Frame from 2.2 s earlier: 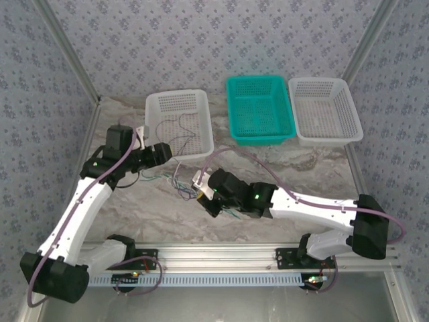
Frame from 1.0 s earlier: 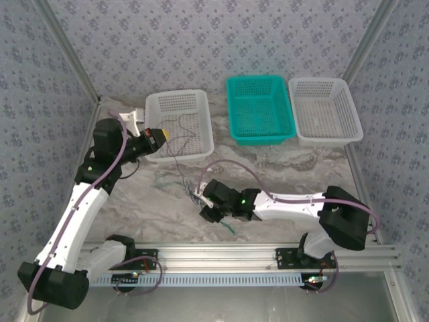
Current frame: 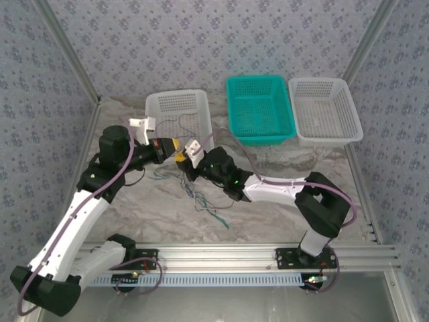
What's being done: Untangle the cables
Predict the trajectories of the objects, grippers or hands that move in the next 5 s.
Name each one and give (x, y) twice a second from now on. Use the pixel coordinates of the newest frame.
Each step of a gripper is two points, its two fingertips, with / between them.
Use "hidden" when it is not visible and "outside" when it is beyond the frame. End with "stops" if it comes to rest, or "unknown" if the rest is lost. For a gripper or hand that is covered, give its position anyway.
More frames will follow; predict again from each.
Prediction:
purple cable: (192, 187) (200, 171) (202, 169) (193, 178) (201, 166) (231, 168) (253, 168) (270, 162) (259, 159) (256, 164) (255, 163)
purple cable: (198, 197) (204, 183) (209, 186) (187, 200) (175, 200) (180, 188) (188, 198) (192, 194) (210, 199) (212, 203) (211, 202)
green cable: (192, 193) (198, 178) (204, 181) (188, 200) (169, 190) (164, 181) (160, 194) (152, 196) (169, 196) (178, 197) (178, 196)
white cable: (188, 188) (190, 174) (195, 175) (187, 189) (163, 183) (153, 180) (147, 190) (138, 194) (154, 196) (166, 195) hidden
robot's left gripper: (177, 142)/(177, 142) (149, 151)/(165, 144) (172, 167)/(181, 154) (180, 157)/(180, 157) (138, 162)/(139, 162) (122, 172)/(123, 171) (113, 181)/(113, 180) (103, 199)/(103, 198) (119, 193)/(128, 179) (159, 181)/(173, 174) (189, 192)/(205, 187)
robot's right gripper: (176, 157)/(177, 155) (184, 143)/(184, 142) (187, 146)/(187, 145) (185, 149)/(185, 148) (258, 132)/(259, 132) (321, 142)/(321, 142) (350, 129)/(351, 129) (383, 123)/(383, 124) (319, 101)/(320, 102) (286, 103)/(286, 103) (285, 104)/(285, 104)

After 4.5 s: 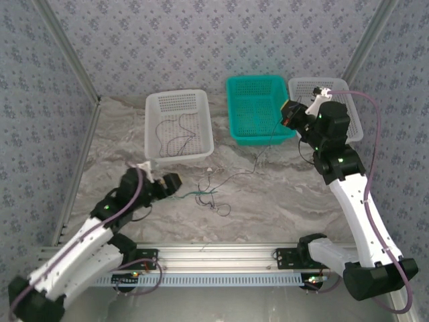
purple cable: (256, 164) (255, 163) (253, 163) (258, 158) (302, 153) (328, 146) (288, 110) (190, 104) (191, 112) (189, 122) (189, 123)
purple cable: (212, 203) (211, 202) (211, 202) (199, 204) (174, 198) (172, 199) (174, 197) stops
green cable: (178, 197) (178, 196) (178, 195) (178, 194) (148, 174) (139, 176) (153, 175) stops
white cable: (166, 195) hidden hidden hidden (141, 161) (131, 154) (148, 165) stops
robot's left gripper: (165, 185)/(179, 178) (190, 192)/(204, 187) (190, 194)/(201, 191) (186, 190)/(186, 190) (156, 195)/(156, 195) (156, 194)/(157, 194) (146, 177)/(162, 171) (144, 183)/(162, 176) (143, 186)/(162, 178) (142, 184)/(162, 176) (171, 118)/(191, 114)
robot's right gripper: (286, 103)/(286, 103) (285, 104)/(285, 104) (286, 105)/(286, 105) (304, 108)/(305, 108) (363, 124)/(364, 124) (332, 98)/(332, 98) (285, 29)/(286, 30) (192, 7)/(193, 7) (172, 76)/(172, 77) (173, 104)/(194, 105) (226, 115)/(249, 116)

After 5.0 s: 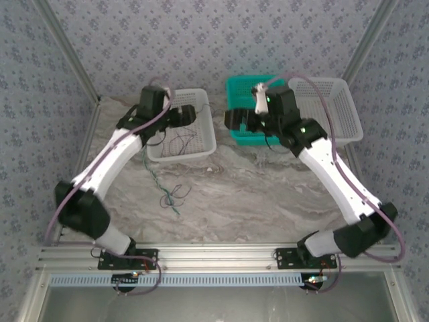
robot's left gripper: (172, 117)/(192, 113) (193, 101)/(211, 98) (200, 105)/(207, 103) (206, 106)/(206, 106) (185, 116)/(185, 116) (163, 110)/(163, 110) (162, 106)/(162, 106) (170, 112)/(185, 111) (145, 157)/(160, 150) (147, 198)/(160, 187) (164, 198)/(174, 187)
robot's right gripper: (227, 116)/(250, 117) (254, 131)/(277, 134) (256, 133)/(279, 137) (256, 133)/(279, 138) (256, 133)/(279, 138) (256, 133)/(278, 139) (254, 133)/(276, 140) (255, 135)/(277, 141) (210, 163)/(232, 160) (177, 200)/(187, 198) (190, 179)/(190, 179)

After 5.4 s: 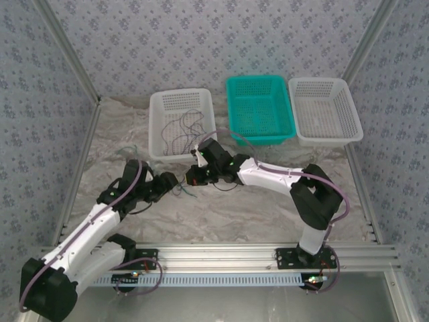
purple cable: (180, 186) (180, 186) (181, 185) (183, 183) (185, 160) (178, 115) (174, 117) (173, 127) stops
green cable: (155, 171) (155, 171) (155, 171) (160, 173) (166, 173) (165, 172) (165, 172) (165, 172) (164, 172) (164, 172) (174, 173)
white cable: (154, 168) (154, 168) (154, 168) (163, 171) (180, 174) (183, 173) (184, 173) (184, 173) (184, 173) (195, 171) (209, 161)
robot's left gripper: (168, 189)/(177, 181) (175, 183)/(181, 178) (179, 189)/(183, 185) (179, 185)/(179, 185) (180, 160)/(180, 160) (172, 115)/(172, 115) (165, 95)/(171, 92) (148, 122)/(162, 115) (134, 169)/(154, 163) (149, 166)/(170, 160) (179, 172)/(196, 170)
robot's right gripper: (187, 180)/(187, 180) (187, 182)/(188, 182) (189, 181)/(189, 181) (196, 184)/(196, 183) (214, 188)/(223, 188) (214, 164)/(233, 163) (224, 169)/(245, 167) (226, 177)/(248, 176) (219, 197)/(236, 196) (236, 188)/(237, 188) (245, 160)/(245, 160)

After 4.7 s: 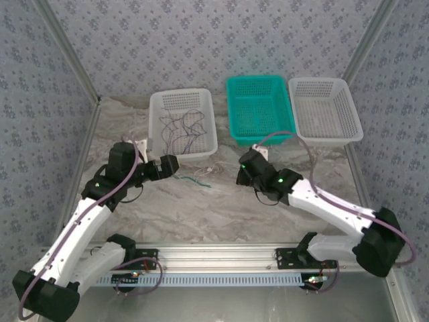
green cable: (164, 172) (179, 174) (196, 176) (216, 177) (231, 177) (232, 177) (253, 193) (249, 190) (245, 186) (242, 182) (240, 181)
white cable: (201, 170) (213, 157) (224, 149) (237, 144) (247, 139) (249, 140) (257, 153) (253, 165) (249, 177) (244, 176) (242, 175)
robot's left gripper: (157, 166)/(177, 161) (191, 172)/(209, 172) (198, 161)/(217, 161) (226, 180)/(240, 191) (222, 191)/(236, 205) (212, 177)/(229, 193) (240, 157)/(255, 174) (263, 162)/(263, 162) (262, 158)/(262, 158) stops
robot's right gripper: (244, 172)/(244, 172) (240, 151)/(241, 151) (247, 123)/(248, 122) (258, 108)/(258, 108) (261, 106)/(261, 106) (270, 104)/(270, 104) (259, 109)/(259, 109) (267, 113)/(269, 113) (276, 151)/(295, 164) (271, 175)/(283, 189) (268, 171)/(278, 186)

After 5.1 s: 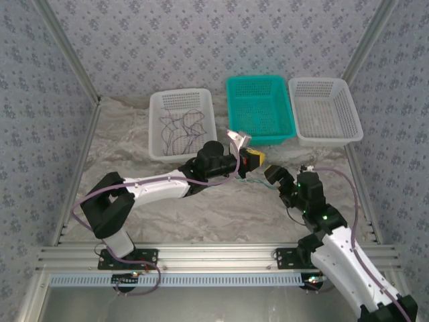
green cable: (240, 181) (241, 188) (247, 191) (254, 193) (261, 195) stops
white cable: (241, 175) (239, 176) (216, 175) (187, 173) (157, 171) (179, 137) (214, 93) (246, 81) (247, 94) (240, 111) (246, 110)
robot's left gripper: (263, 156)/(263, 156) (263, 156)/(263, 156) (259, 154)/(259, 154) (214, 142)/(214, 142) (156, 149)/(156, 149) (171, 124)/(171, 124) (216, 51)/(216, 51) (253, 33)/(253, 33) (258, 66)/(262, 67) (249, 89)/(266, 93) (254, 102)/(271, 101)
robot's right gripper: (266, 171)/(277, 187) (266, 178)/(276, 199) (271, 191)/(271, 191) (297, 194)/(297, 195) (310, 196)/(310, 196) (308, 189)/(309, 190) (309, 182)/(310, 185) (307, 181)/(309, 185) (304, 179)/(307, 183) (303, 178)/(306, 183) (273, 140)/(294, 145)

